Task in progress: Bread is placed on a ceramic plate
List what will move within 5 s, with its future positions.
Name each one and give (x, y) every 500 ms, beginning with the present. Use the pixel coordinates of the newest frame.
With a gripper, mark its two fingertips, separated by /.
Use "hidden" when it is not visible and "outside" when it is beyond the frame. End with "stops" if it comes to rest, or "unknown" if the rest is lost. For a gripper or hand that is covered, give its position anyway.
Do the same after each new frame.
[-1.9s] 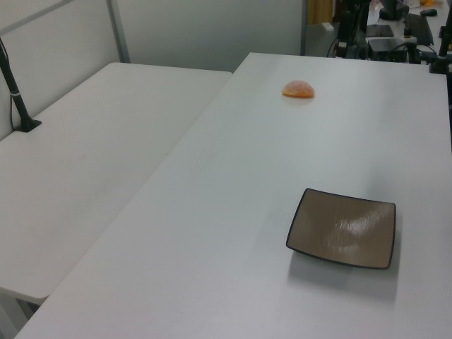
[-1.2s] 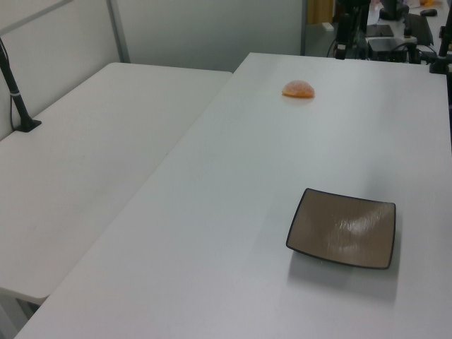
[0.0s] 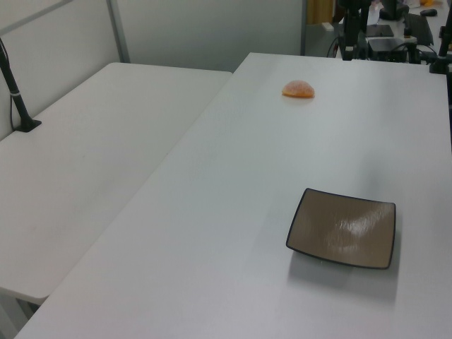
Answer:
bread: (298, 89) (298, 89) (298, 89) (298, 89) (298, 89) (298, 89) (298, 89) (296, 90) (295, 79) (298, 63) (316, 46)
gripper: (346, 49)/(346, 61) (330, 41)/(326, 53) (318, 35)/(310, 48) (305, 47)/(295, 60) (303, 67)/(292, 80) (304, 75)/(293, 89) (303, 82)/(293, 95) (301, 86)/(294, 94) (298, 84)/(294, 89) (298, 61)/(294, 67) (317, 41)/(314, 46)

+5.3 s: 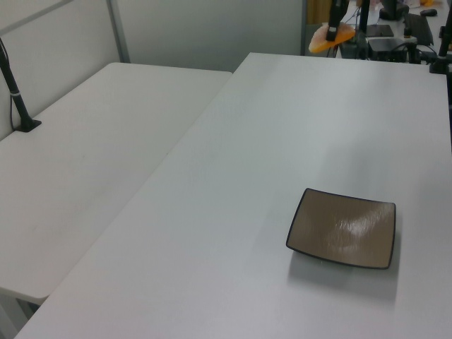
bread: (332, 38) (340, 80) (351, 131) (356, 183) (346, 212) (341, 221) (342, 225) stops
gripper: (331, 37)/(330, 41) (335, 72)/(334, 77) (350, 125)/(350, 133) (356, 182)/(355, 194) (344, 206)/(341, 219) (342, 215)/(339, 231) (346, 209)/(339, 239) (338, 195)/(328, 225) (333, 119)/(310, 137) (347, 69)/(322, 82) (352, 53)/(339, 66)

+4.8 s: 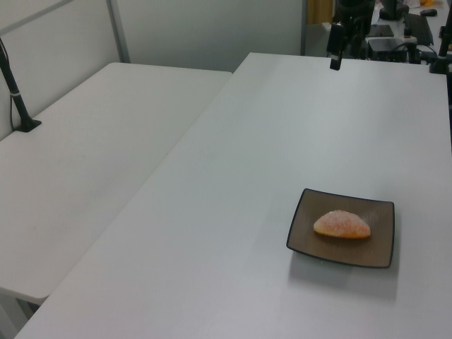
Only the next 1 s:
gripper: (353, 57)/(334, 70) (348, 52)/(345, 65) (345, 55)/(344, 68)

